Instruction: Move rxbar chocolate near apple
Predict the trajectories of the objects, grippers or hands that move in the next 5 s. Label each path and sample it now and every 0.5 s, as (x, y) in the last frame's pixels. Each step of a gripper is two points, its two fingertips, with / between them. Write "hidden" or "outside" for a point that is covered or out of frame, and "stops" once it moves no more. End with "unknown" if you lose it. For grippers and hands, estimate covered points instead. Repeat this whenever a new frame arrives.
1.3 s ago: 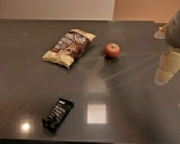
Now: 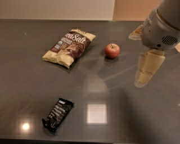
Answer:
robot gripper: (130, 37)/(138, 86) (106, 50)/(120, 98) (85, 63)/(104, 110) (68, 74)/(89, 119) (67, 84)/(91, 130) (71, 93)/(99, 139) (69, 98)/(100, 143) (68, 96)/(103, 143) (69, 89)/(111, 143) (71, 80)/(118, 143) (77, 68)/(126, 137)

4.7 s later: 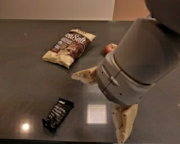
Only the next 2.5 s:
robot gripper: (72, 76)/(120, 143) (80, 64)/(129, 134) (87, 51)/(138, 123) (99, 37)/(143, 104) (115, 26)/(150, 85) (125, 21)/(154, 74)

